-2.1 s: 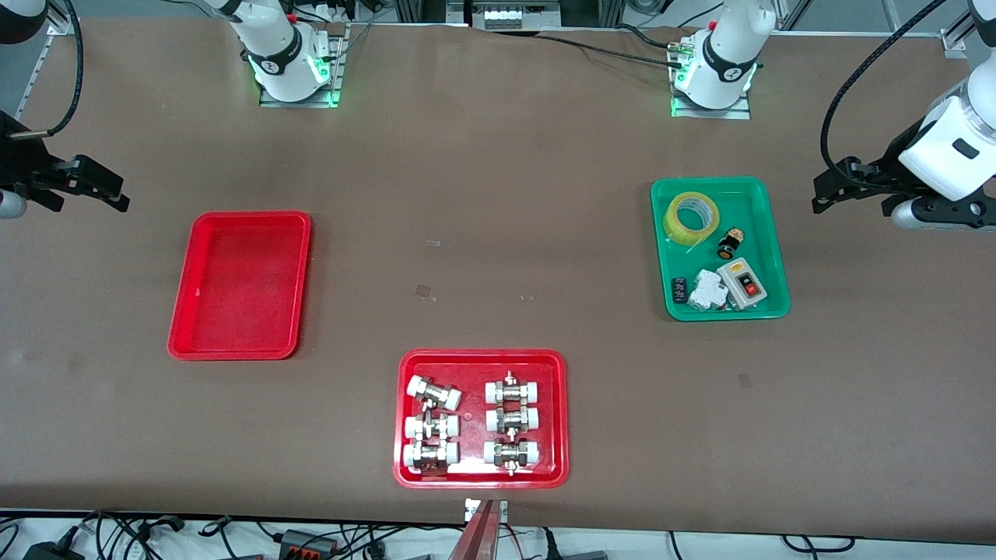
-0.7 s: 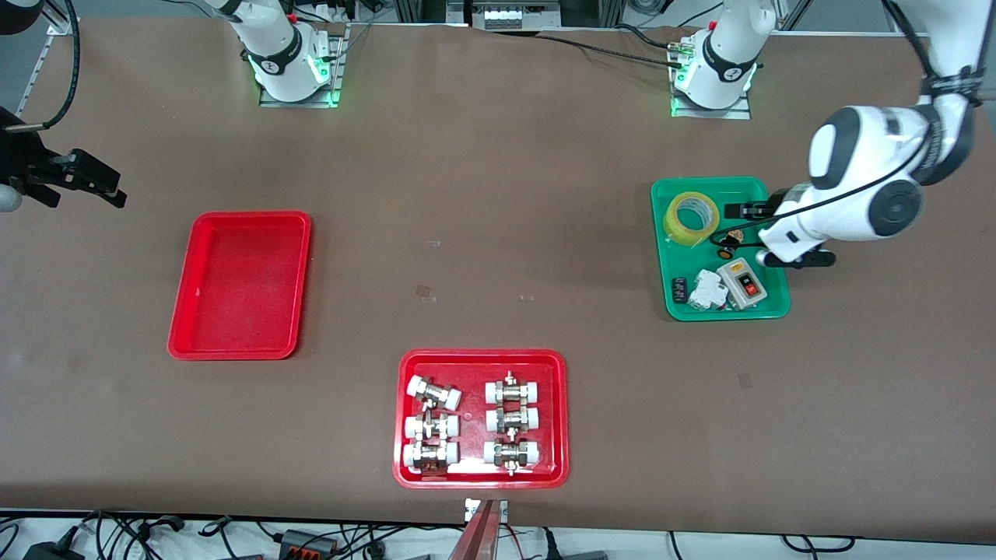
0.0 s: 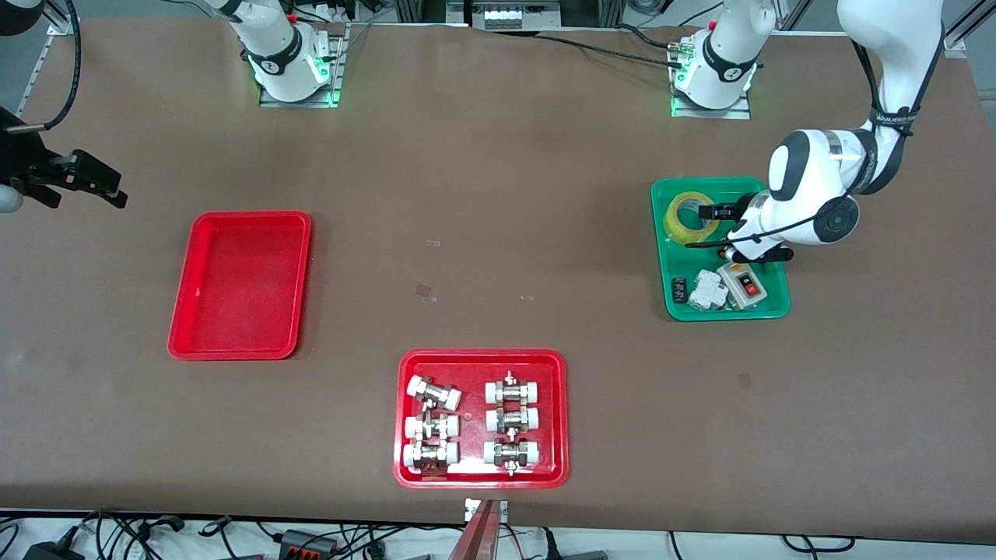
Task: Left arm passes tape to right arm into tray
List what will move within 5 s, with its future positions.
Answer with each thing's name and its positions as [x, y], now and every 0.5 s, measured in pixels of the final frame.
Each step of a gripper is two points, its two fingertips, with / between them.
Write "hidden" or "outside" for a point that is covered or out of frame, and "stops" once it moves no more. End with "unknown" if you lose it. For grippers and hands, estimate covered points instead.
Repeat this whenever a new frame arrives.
yellow tape roll: [691, 218] [691, 218] [691, 218] [689, 215] [691, 216] [622, 186] [546, 135] [520, 148] [512, 158] [515, 162] [518, 164]
robot's left gripper: [702, 211]/[740, 209] [701, 213]/[726, 211] [705, 212]/[717, 211] [706, 210]/[714, 210] [711, 213]/[720, 213] [645, 185]/[654, 187] [573, 135]/[582, 139] [537, 147]/[546, 150] [537, 156]/[546, 159] stops
robot's right gripper: [59, 203]/[121, 203] [60, 203]/[121, 204] [60, 203]/[121, 204] [60, 203]/[121, 204] [60, 203]/[121, 204] [62, 204]/[123, 205] [123, 230]/[178, 226] [200, 239]/[248, 230] [303, 229]/[338, 206] [415, 206]/[457, 181] [471, 173]/[518, 150]

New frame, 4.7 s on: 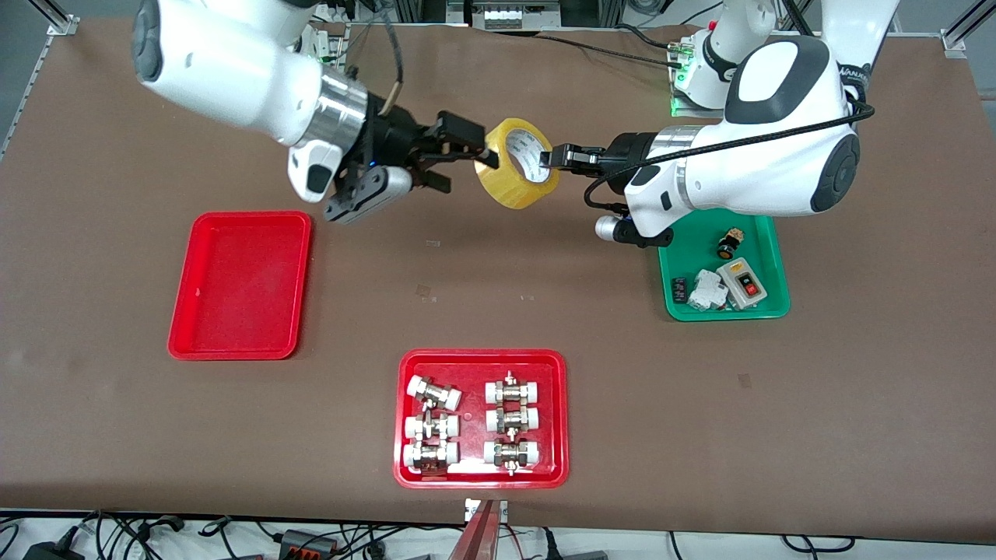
yellow tape roll: [517, 163] [518, 165] [520, 166] [522, 167] [523, 168] [523, 168] [522, 171] [502, 187] [376, 246] [284, 284] [254, 281]
robot's left gripper: [540, 160]/[550, 162] [542, 162]/[552, 164] [544, 163]/[554, 165] [546, 164]/[555, 166] [547, 164]/[556, 166] [547, 165]/[556, 167] [546, 164]/[558, 167] [584, 163]/[624, 172] [734, 167]/[786, 178] [771, 178]/[831, 191] [807, 176]/[870, 185]
robot's right gripper: [450, 187]/[495, 164] [471, 175]/[517, 152] [466, 180]/[514, 157] [467, 183]/[514, 161] [467, 183]/[515, 162] [491, 174]/[519, 161] [491, 175]/[518, 162] [484, 186]/[512, 174] [357, 259]/[378, 259] [238, 288]/[250, 288] [213, 285]/[220, 280]

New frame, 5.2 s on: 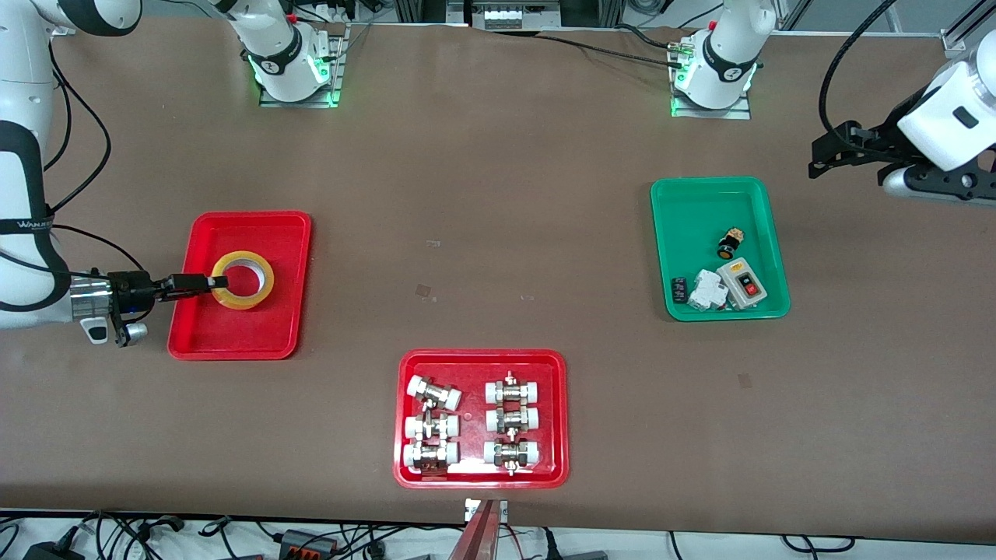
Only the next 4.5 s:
robot's left gripper: [811, 173]/[875, 180] [819, 182]/[881, 187] [842, 185]/[908, 189] [846, 193]/[910, 196] [849, 193]/[912, 197] [845, 191]/[909, 195] [843, 187]/[907, 192] [842, 186]/[907, 192] [823, 185]/[888, 191] [829, 186]/[893, 191]
robot's right gripper: [220, 285]/[226, 281] [227, 285]/[232, 280] [229, 282]/[238, 274] [195, 284]/[217, 270] [121, 270]/[168, 263] [62, 263]/[124, 262] [42, 281]/[107, 283] [36, 261]/[100, 264] [64, 227]/[123, 230] [61, 215]/[121, 217]

